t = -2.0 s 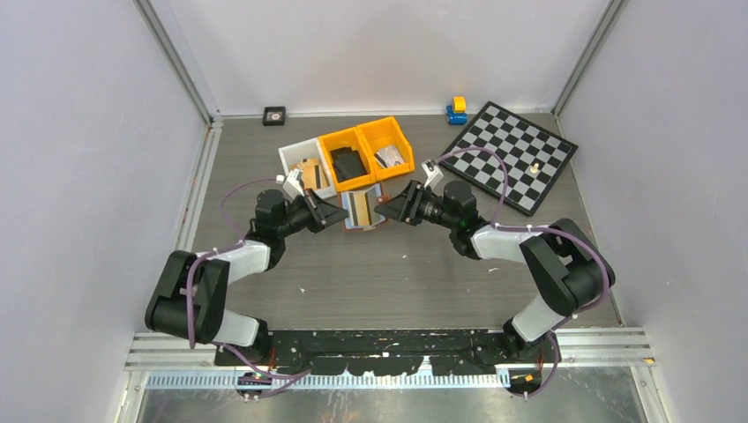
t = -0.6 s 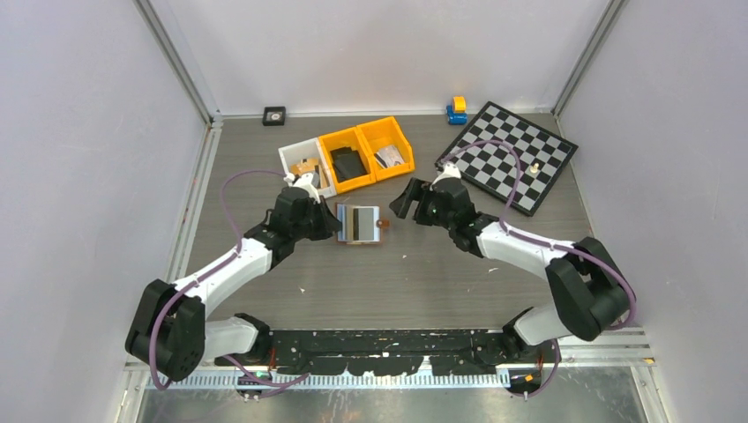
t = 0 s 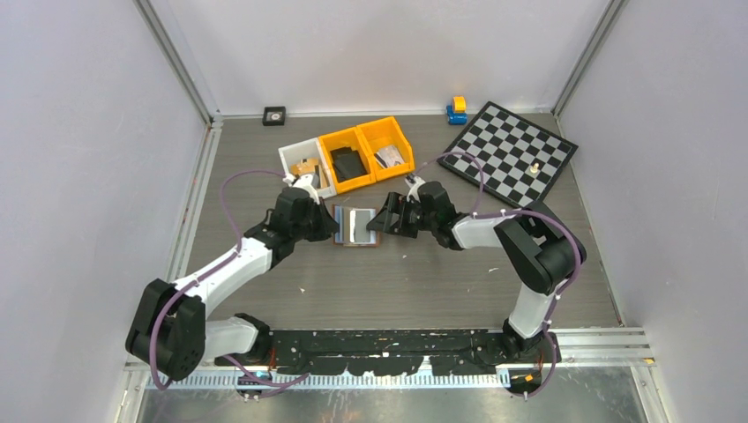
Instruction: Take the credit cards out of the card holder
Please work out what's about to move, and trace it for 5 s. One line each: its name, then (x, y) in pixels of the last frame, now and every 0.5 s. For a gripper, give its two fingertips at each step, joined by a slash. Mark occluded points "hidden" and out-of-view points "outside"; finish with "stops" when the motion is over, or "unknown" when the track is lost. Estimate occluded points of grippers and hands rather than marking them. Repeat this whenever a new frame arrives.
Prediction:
brown card holder: (358, 227) (368, 232) (366, 229) (362, 226) (358, 226) (362, 228) (361, 228) (368, 217) (369, 215) (362, 216) (359, 214)
silver card with black stripe: hidden hidden hidden hidden hidden (369, 228) (369, 227) (378, 218) (380, 215) (375, 216) (373, 214)
robot's left gripper: (337, 226)/(338, 226) (351, 232)/(352, 232) (353, 229)/(353, 229) (349, 226)/(350, 225) (349, 225)/(350, 225) (348, 227)/(348, 227) (343, 227)/(345, 227) (323, 218)/(342, 216) (366, 223)/(370, 224) (356, 216)/(359, 216) (360, 217)/(363, 216)
robot's right gripper: (368, 227)/(386, 230) (363, 226)/(377, 230) (361, 229)/(375, 231) (350, 235)/(367, 235) (352, 234)/(364, 234) (370, 226)/(378, 227) (372, 224)/(375, 224) (382, 215)/(385, 216) (382, 214)/(385, 214) (376, 213)/(378, 214) (373, 213)/(375, 213)

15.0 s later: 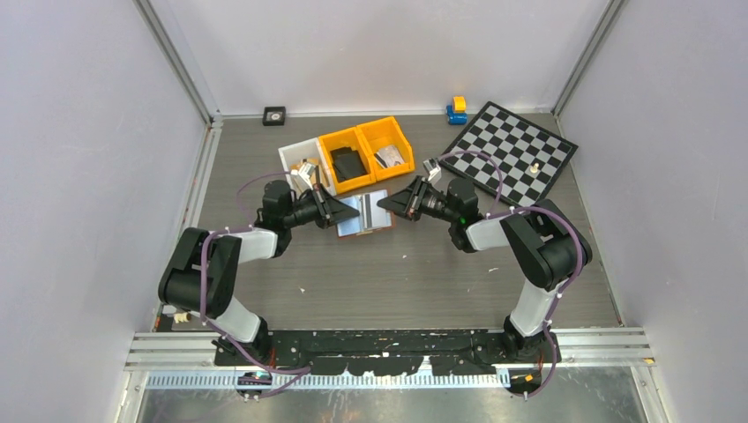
brown card holder: (365, 213) (367, 214) (366, 220) (367, 218) (368, 214) (369, 211) (370, 211) (370, 210) (375, 210) (388, 213) (402, 216)
silver card with black stripe: (378, 209) (380, 210) (378, 214) (377, 213) (376, 210) (375, 208) (376, 207) (377, 207) (378, 201) (382, 182) (386, 163)
robot's left gripper: (358, 212)/(358, 212) (368, 214)/(370, 212) (367, 220)/(369, 218) (365, 216)/(365, 216) (363, 213)/(363, 213) (364, 211)/(365, 209) (365, 215)/(367, 213) (370, 210)/(370, 210) (363, 210)/(363, 210) (355, 210)/(356, 210) (379, 167)/(379, 167)
robot's right gripper: (378, 203)/(378, 205) (380, 202)/(381, 203) (378, 207)/(379, 208) (375, 202)/(377, 204) (382, 200)/(383, 202) (382, 199)/(383, 201) (383, 200)/(383, 202) (383, 198)/(384, 199) (393, 198)/(394, 200) (415, 203)/(416, 205) (419, 208)/(421, 210)

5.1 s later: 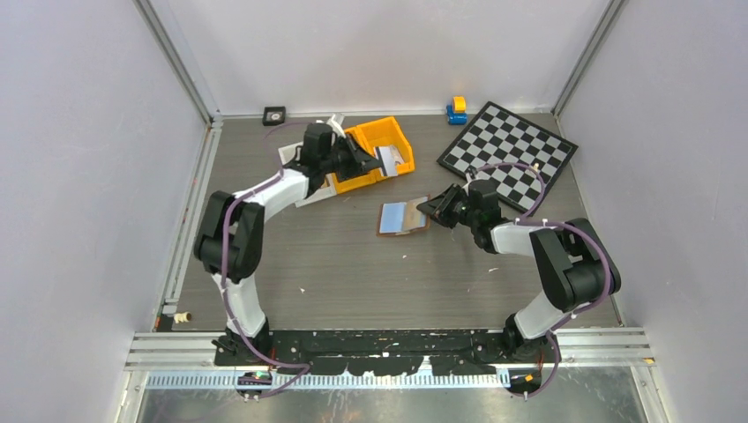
brown card holder: (403, 216) (402, 214) (403, 212) (405, 210) (405, 209) (406, 208) (402, 207) (395, 205) (394, 201) (392, 202) (389, 205)
silver card with black stripe: (387, 161) (392, 148) (390, 145) (387, 153) stops
robot's left gripper: (381, 164)/(381, 164) (393, 151)/(393, 151) (380, 144)/(383, 142) (361, 147)/(386, 134) (311, 202)/(333, 184) (337, 212)/(356, 198) (353, 215)/(371, 203) (358, 210)/(374, 200) (371, 207)/(381, 198) (385, 204)/(387, 202) (388, 205)/(390, 203)
robot's right gripper: (419, 207)/(421, 209) (419, 204)/(420, 206) (418, 203)/(420, 205) (421, 201)/(423, 203) (423, 202)/(425, 204) (422, 203)/(424, 205) (421, 201)/(423, 203) (413, 196)/(414, 198) (413, 191)/(414, 192) (407, 196)/(409, 197) (401, 199)/(403, 200)

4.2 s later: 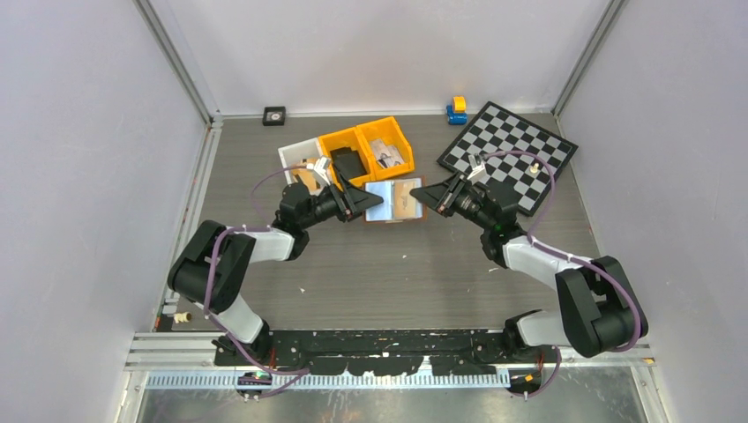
brown card holder: (394, 200) (391, 203) (387, 207) (384, 210) (382, 211) (385, 209) (385, 210) (385, 210) (380, 208) (376, 206) (372, 205)
robot's right gripper: (412, 192)/(413, 193) (403, 198)/(404, 199) (401, 199)/(403, 200) (404, 198)/(407, 200) (399, 202)/(400, 203) (405, 201)/(406, 202) (404, 202)/(406, 203) (403, 200)/(405, 202) (402, 199)/(405, 201) (395, 201)/(397, 202) (394, 201)/(396, 202)

